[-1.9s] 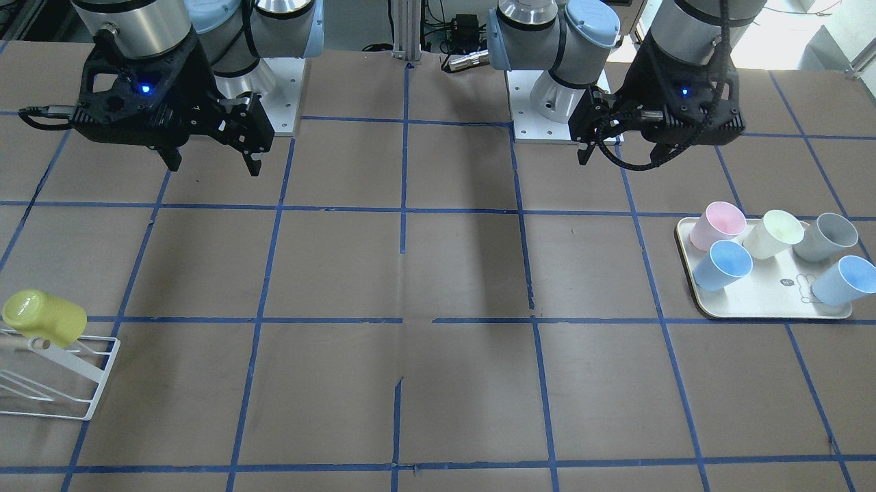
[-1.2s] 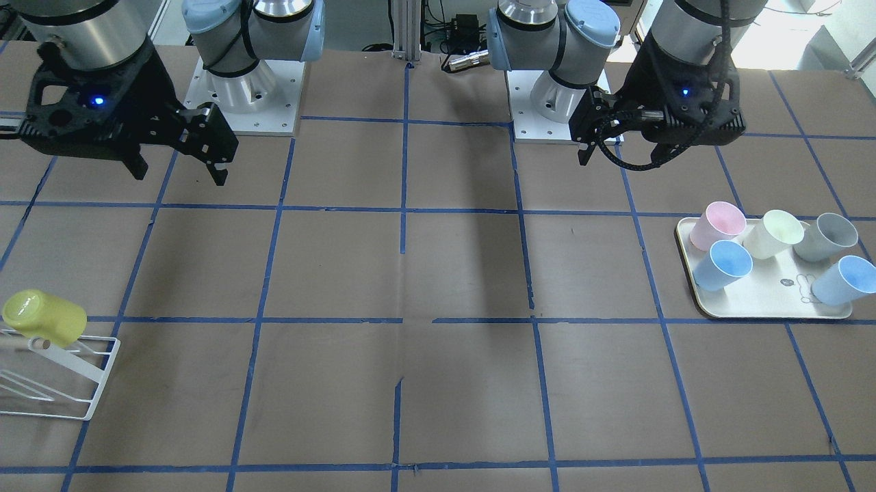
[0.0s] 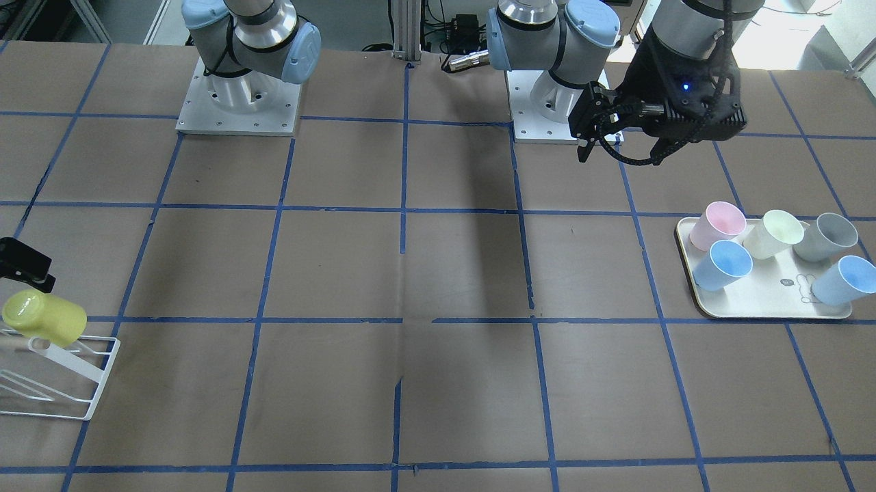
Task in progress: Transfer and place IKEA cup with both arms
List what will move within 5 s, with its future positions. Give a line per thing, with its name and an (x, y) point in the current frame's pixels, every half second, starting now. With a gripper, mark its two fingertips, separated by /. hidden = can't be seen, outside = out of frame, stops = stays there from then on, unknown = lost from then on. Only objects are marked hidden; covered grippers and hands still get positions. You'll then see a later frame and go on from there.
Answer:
yellow cup: (44, 316) (44, 316) (44, 316) (44, 317) (45, 318) (48, 317) (41, 293) (31, 261) (52, 226) (158, 182) (263, 137)
robot's left gripper: (650, 161)/(583, 158) (650, 161)/(584, 158) (650, 161)/(584, 158) (650, 161)/(584, 158) (651, 161)/(584, 158) (651, 161)/(585, 158) (651, 161)/(584, 158) (652, 160)/(586, 158) (650, 161)/(584, 158) (637, 162)/(573, 153) (617, 167)/(569, 145)
robot's right gripper: (52, 283)/outside (57, 303)/outside (71, 305)/(10, 306) (70, 305)/(8, 305) (75, 311)/(15, 312) (74, 314)/(25, 315) (66, 313)/(21, 313) (47, 277)/outside (51, 209)/outside (156, 158)/(118, 172) (274, 116)/(247, 143)

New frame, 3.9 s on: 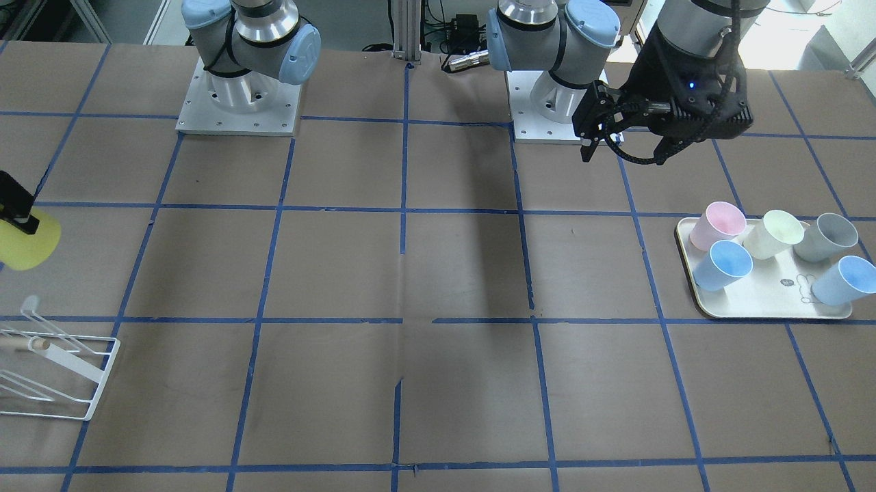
yellow cup: (23, 238) (129, 194) (234, 150) (329, 107) (385, 72) (395, 67) (404, 62) (413, 58) stops
robot's left gripper: (653, 160)/(586, 158) (640, 163)/(575, 156) (624, 164)/(569, 147) (575, 176)/(547, 144) (521, 164)/(521, 118) (457, 133)/(464, 78) (439, 118)/(446, 61) (434, 103)/(440, 54) (433, 104)/(440, 61) (432, 99)/(437, 65) (430, 88)/(432, 69)
robot's right gripper: (38, 227)/outside (122, 171)/(79, 181) (240, 127)/(212, 151) (345, 82)/(325, 118) (393, 44)/(385, 87) (414, 30)/(408, 75) (416, 31)/(410, 75) (416, 32)/(410, 76) (416, 35)/(410, 78) (419, 42)/(412, 83) (420, 42)/(413, 82)

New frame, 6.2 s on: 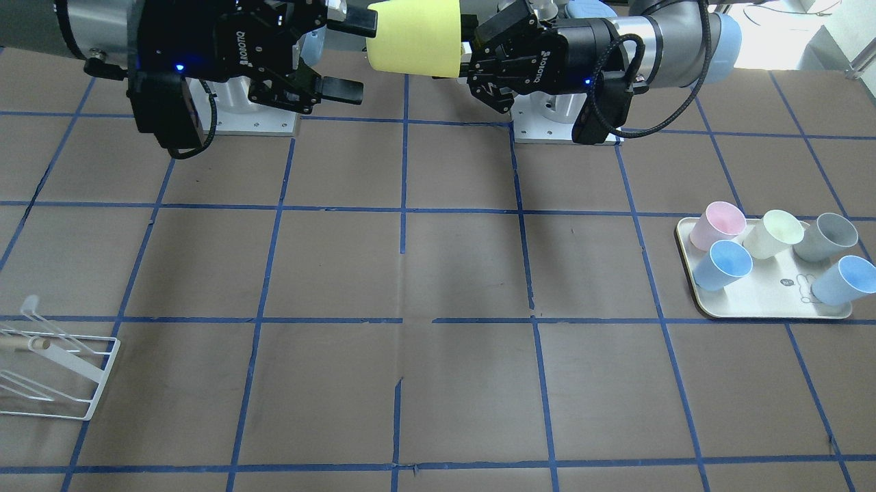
yellow cup: (415, 36) (473, 97) (531, 158) (621, 183) (717, 191) (766, 213) (784, 245) (798, 274) (785, 278) (777, 277) (773, 275)
robot's left gripper: (429, 67)/(429, 65) (449, 104)/(449, 103) (543, 170)/(542, 170) (645, 187)/(643, 187) (740, 196)/(738, 195) (824, 214)/(822, 213) (842, 261)/(840, 261) (823, 281)/(821, 281) (810, 286)/(808, 285) (798, 285)/(796, 284) (815, 289)/(787, 276)
robot's right gripper: (375, 26)/(362, 88) (282, 91)/(250, 129) (191, 157)/(132, 161) (205, 180)/(134, 174) (234, 187)/(163, 179) stops

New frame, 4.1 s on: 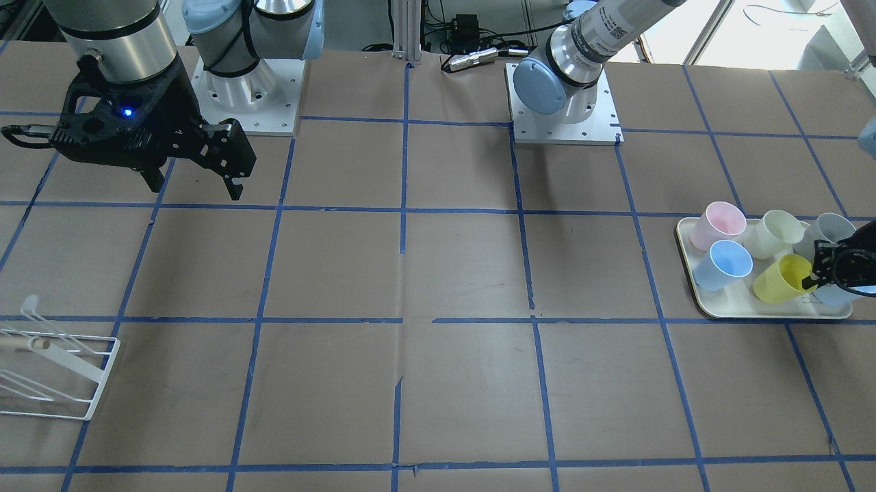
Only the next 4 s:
robot's left gripper: (806, 286)/(805, 286) (798, 285)/(795, 283) (823, 290)/(789, 274) (855, 279)/(813, 260) (840, 259)/(788, 243) (730, 227)/(668, 223) (641, 187)/(577, 186) stops

